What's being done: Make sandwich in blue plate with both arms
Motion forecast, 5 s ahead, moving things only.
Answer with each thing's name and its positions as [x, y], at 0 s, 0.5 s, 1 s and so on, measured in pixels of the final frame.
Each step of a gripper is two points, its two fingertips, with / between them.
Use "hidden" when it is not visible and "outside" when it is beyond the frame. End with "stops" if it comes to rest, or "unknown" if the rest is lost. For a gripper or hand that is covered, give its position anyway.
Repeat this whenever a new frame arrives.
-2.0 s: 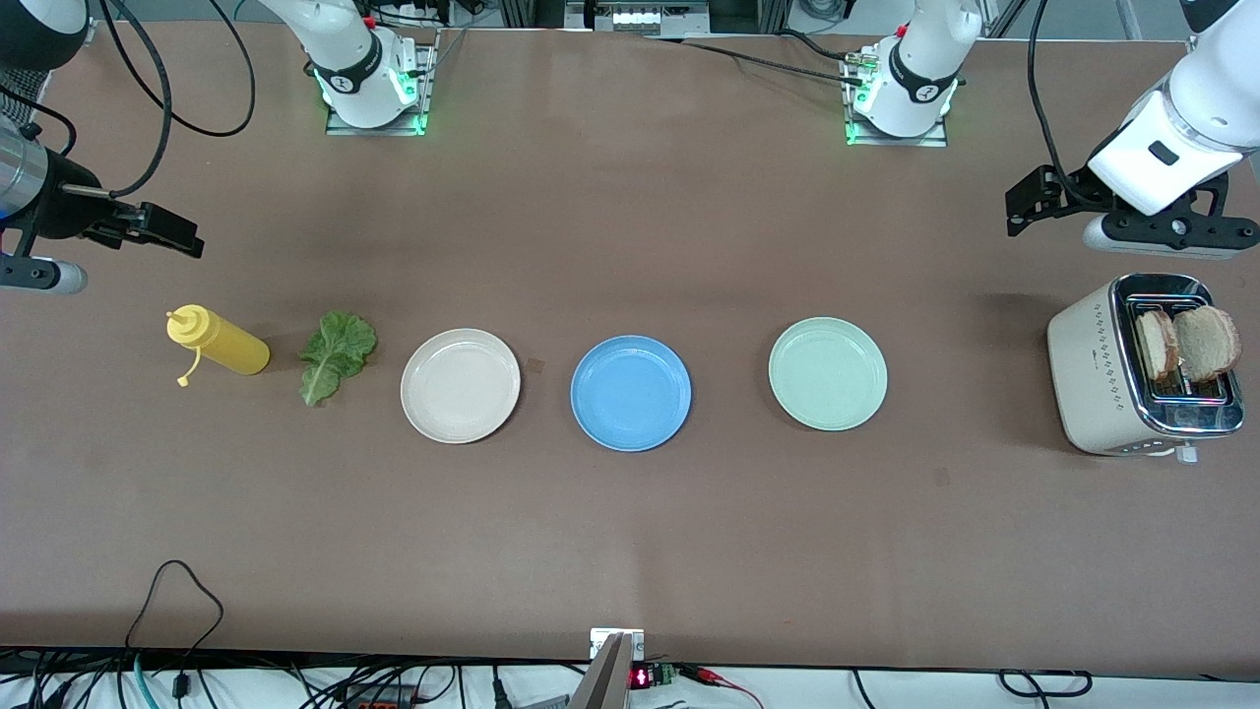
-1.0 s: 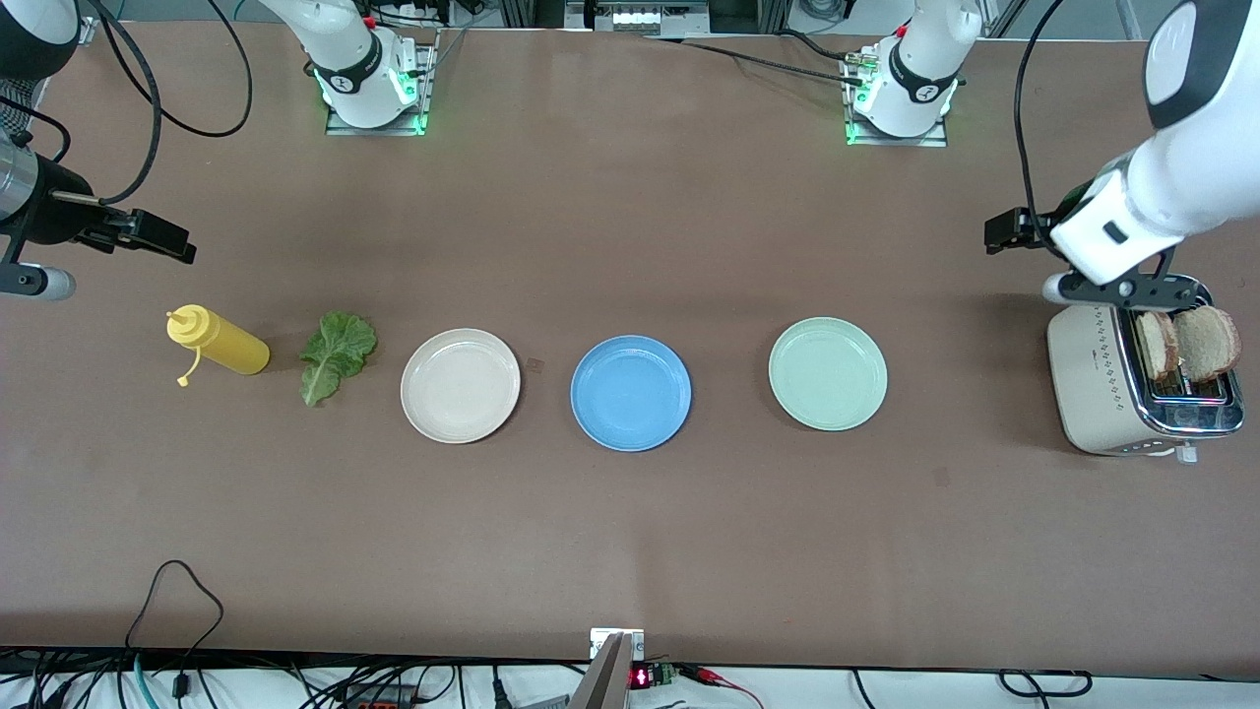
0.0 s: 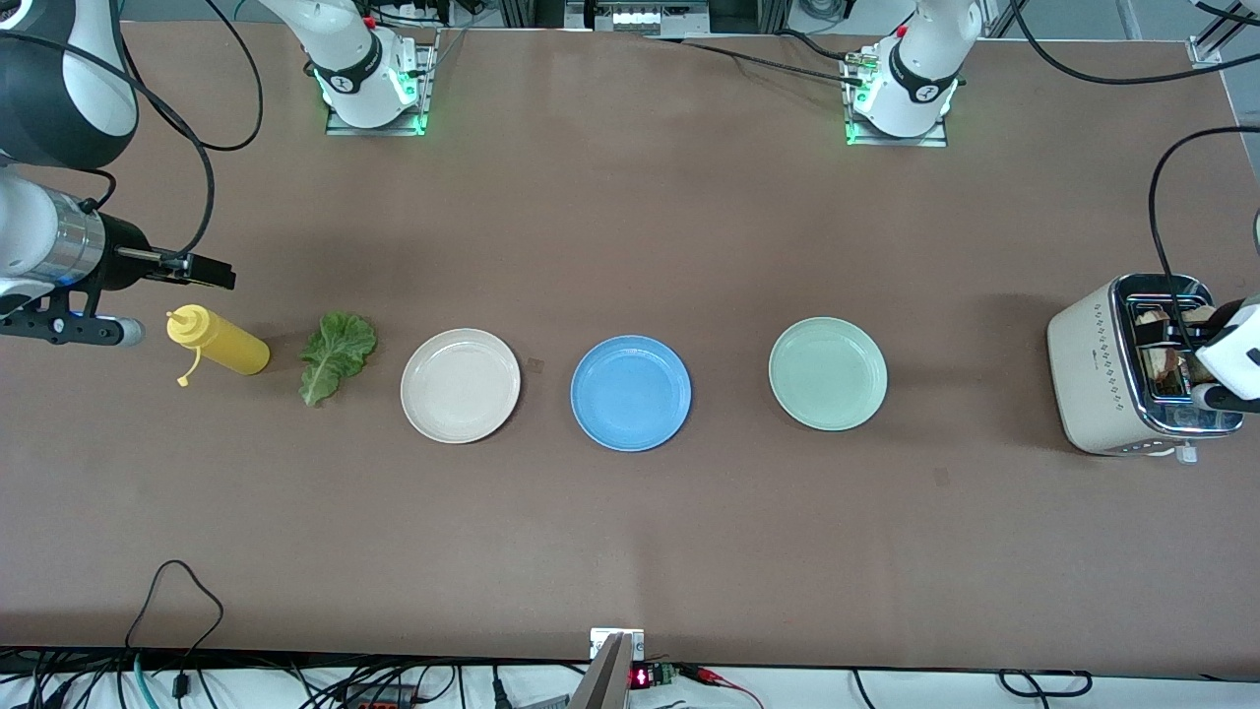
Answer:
slice of bread: [1156, 345] [1156, 345] [1160, 339] [1143, 319] [1004, 324] [795, 370] [645, 392] [629, 390] [622, 382] [630, 393] [632, 396]
robot's left gripper: [1154, 335]/[1232, 339] [1147, 329]/[1202, 333] [1168, 327]/[1174, 327] [1206, 278]/[1212, 279] [1049, 292]/[1054, 294] [831, 357]/[833, 359] [672, 375]/[673, 376] [659, 372]/[659, 373] [649, 363]/[650, 364] [659, 369]/[670, 383] [711, 362]/[735, 392]
robot's right gripper: [160, 273]/[228, 281] [164, 274]/[232, 283] [174, 278]/[241, 285] [181, 275]/[247, 281] [221, 302]/[281, 308] [257, 333]/[312, 338] [282, 360]/[333, 365] [285, 376]/[335, 381] [290, 380]/[338, 385] [305, 384]/[327, 386] [315, 386]/[317, 387]

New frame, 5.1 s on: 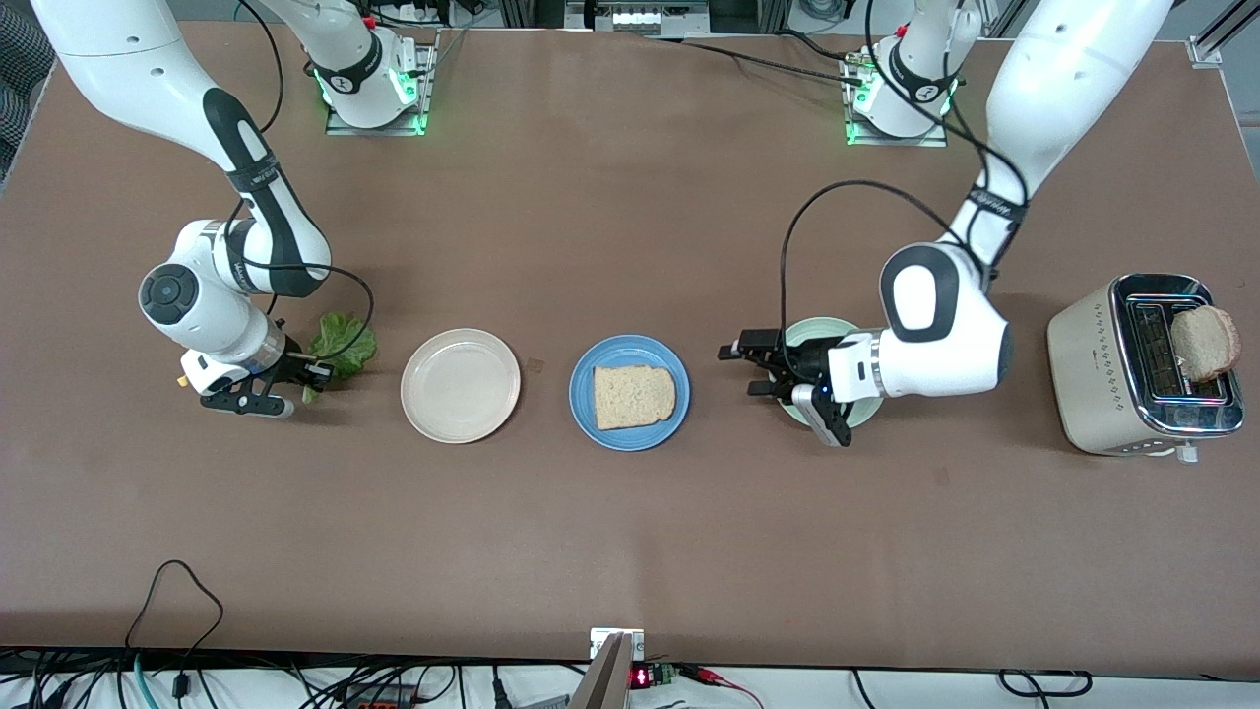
green lettuce leaf: [341, 351] [341, 334] [417, 322] [562, 341] [621, 372] [637, 389] stops
robot's left gripper: [721, 358]/[748, 389] [768, 331]/[809, 361] [842, 304]/[899, 323] [925, 265]/[1001, 281] [924, 263]/[999, 279] [929, 270]/[1006, 286] [943, 272]/[1021, 287] stops
robot's right gripper: [314, 387]/[316, 387] [299, 371]/[302, 371] [392, 340]/[394, 341] [521, 363]/[522, 365] [578, 387]/[579, 389] [597, 394]/[598, 396] [598, 384]/[606, 410] [562, 375]/[586, 422] [437, 338]/[481, 376] [245, 276]/[302, 282] [137, 256]/[189, 237]

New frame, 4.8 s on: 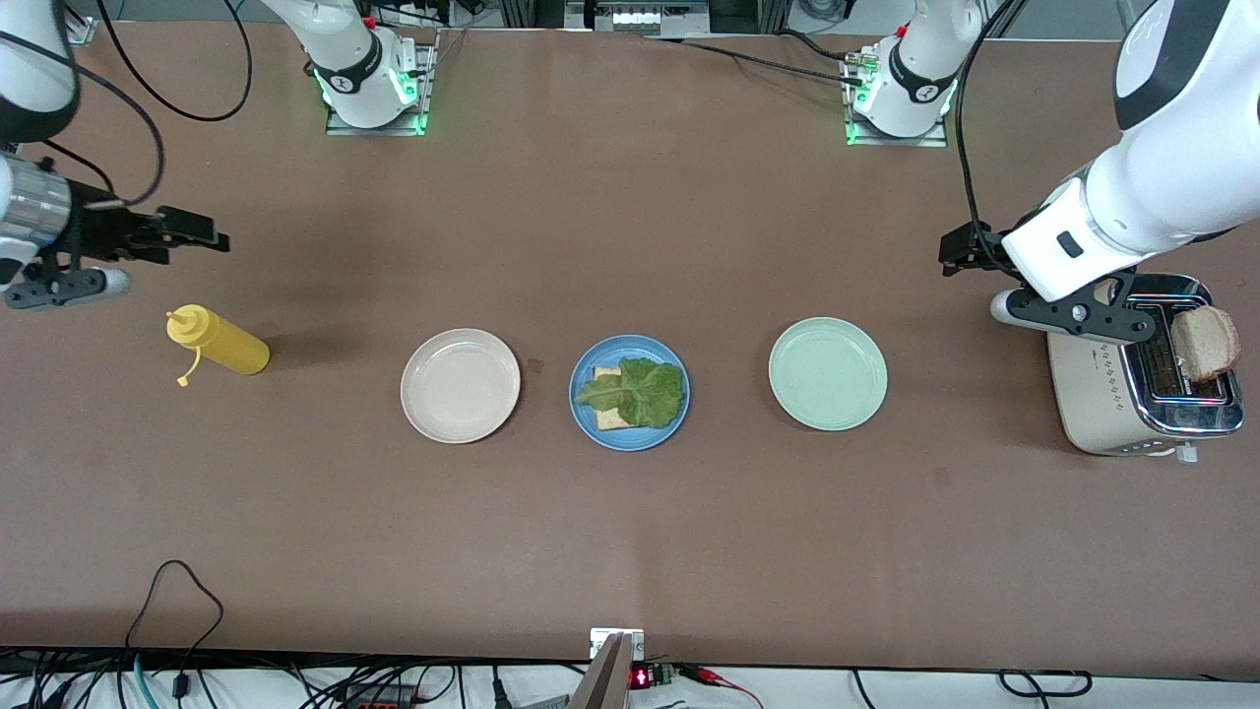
robot's right gripper: [170, 257]/[226, 246] [103, 265]/[152, 236] [95, 305]/[135, 262] [130, 337]/[161, 289] [153, 343]/[182, 295] [169, 347]/[194, 298] [202, 351]/[224, 304] [206, 363]/[229, 316] [226, 371]/[246, 324] [242, 369]/[255, 335] [247, 376]/[258, 344]

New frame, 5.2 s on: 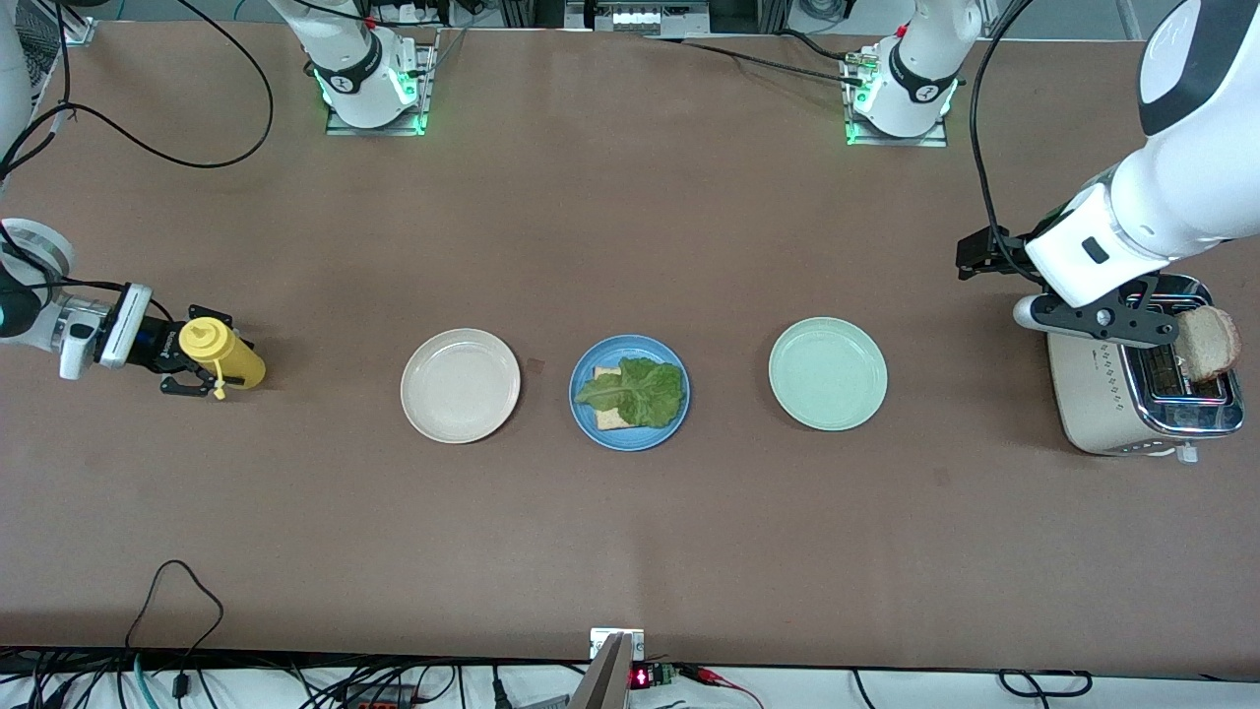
yellow squeeze bottle: [223, 353] [236, 358] [327, 358] [399, 350] [471, 342] [524, 343] [519, 352] [466, 357] [370, 350] [251, 328] [203, 306]
robot's left gripper: [966, 271]/[1045, 282] [968, 271]/[1047, 283] [968, 271]/[1047, 283] [968, 271]/[1047, 283] [970, 272]/[1048, 283] [975, 272]/[1053, 282] [975, 272]/[1054, 282] [975, 272]/[1053, 282] [976, 272]/[1055, 283] [1035, 290]/[1112, 292] [1115, 320]/[1196, 316]
robot's right gripper: [246, 380]/[256, 348] [254, 388]/[262, 352] [327, 389]/[335, 351] [400, 379]/[410, 343] [476, 357]/[486, 324] [499, 366]/[509, 335] [505, 370]/[515, 340] [443, 383]/[459, 351] [336, 376]/[346, 338] [261, 361]/[265, 324] [223, 335]/[226, 301]

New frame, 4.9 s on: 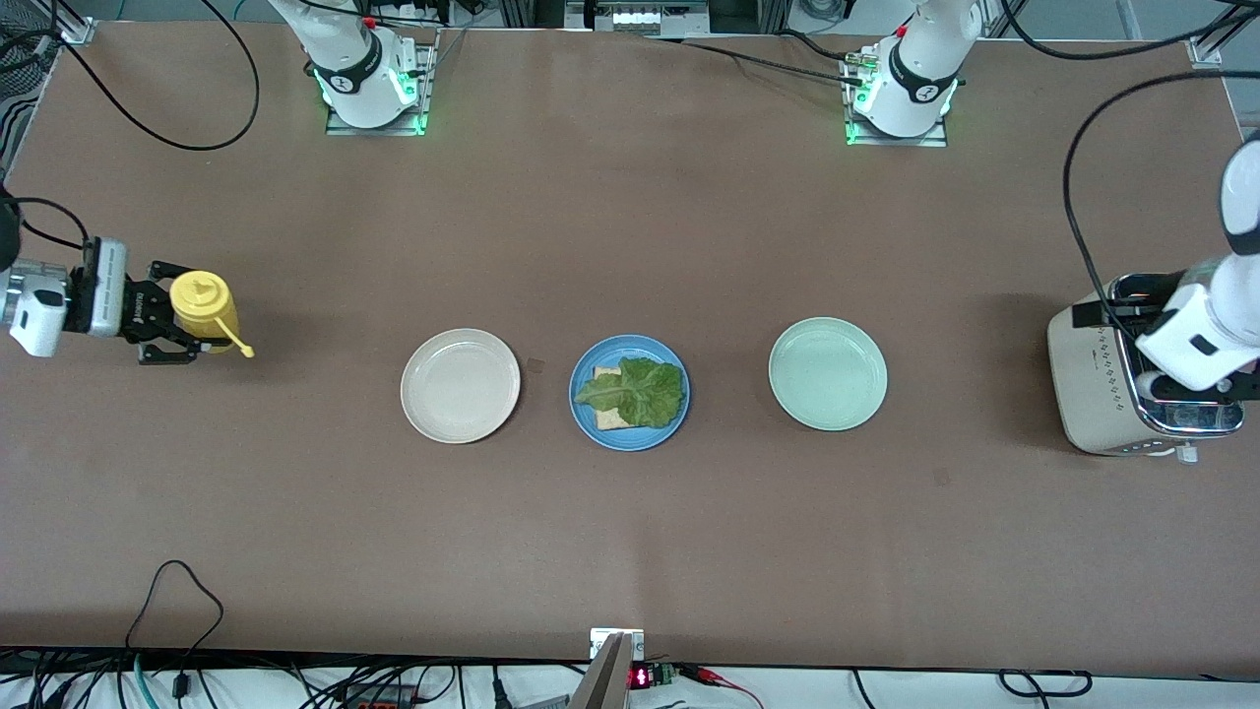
slice of bread: hidden [1205, 343] [1205, 343] [1204, 342] [1214, 325] [1242, 287] [1138, 279] [994, 280] [801, 346] [678, 382] [640, 384]
robot's left gripper: [1090, 313]/[1173, 309] [1206, 336]/outside [1209, 332]/outside [1218, 333]/[1246, 340] [1230, 327]/[1239, 329] outside outside [1042, 267]/[1045, 271] [820, 359]/[822, 362] [703, 385]/[704, 388] [666, 383]/[668, 385]
robot's right gripper: [231, 341]/[233, 306] [226, 327]/[232, 296] [238, 327]/[244, 298] [240, 331]/[248, 297] [224, 335]/[236, 288] [181, 322]/[195, 276] [102, 321]/[118, 268] [35, 307]/[46, 237] [102, 306]/[133, 232] [160, 318]/[222, 271] [160, 302]/[232, 286]

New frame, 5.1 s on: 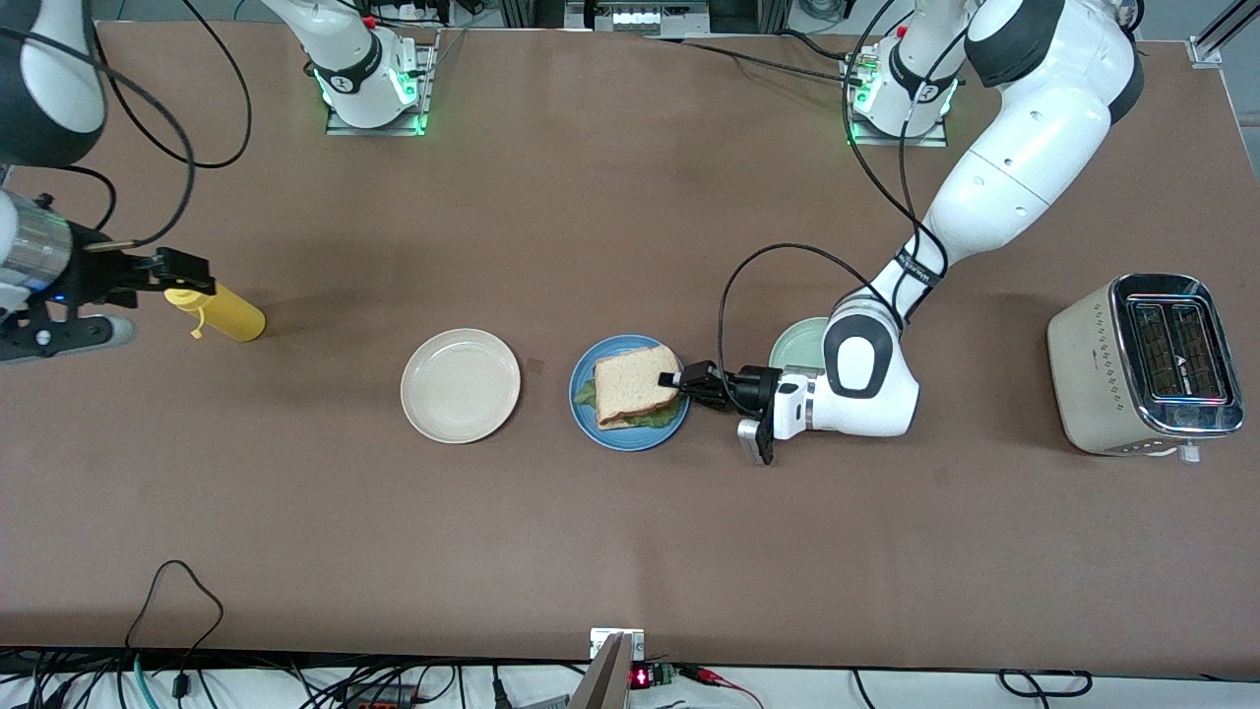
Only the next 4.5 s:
robot's left gripper: [664, 382]/[666, 384] [657, 387]/[660, 393] [705, 378]/[722, 409] [761, 348]/[791, 384] [860, 303]/[912, 336] [1000, 221]/[1084, 245] [1041, 234]/[1130, 242] [1027, 226]/[1111, 233] stops
robot's right gripper: [143, 301]/[215, 288] [92, 301]/[170, 293] [96, 289]/[175, 280] [88, 287]/[167, 280] [83, 275]/[160, 270] [82, 272]/[159, 271] [83, 258]/[159, 257] stops

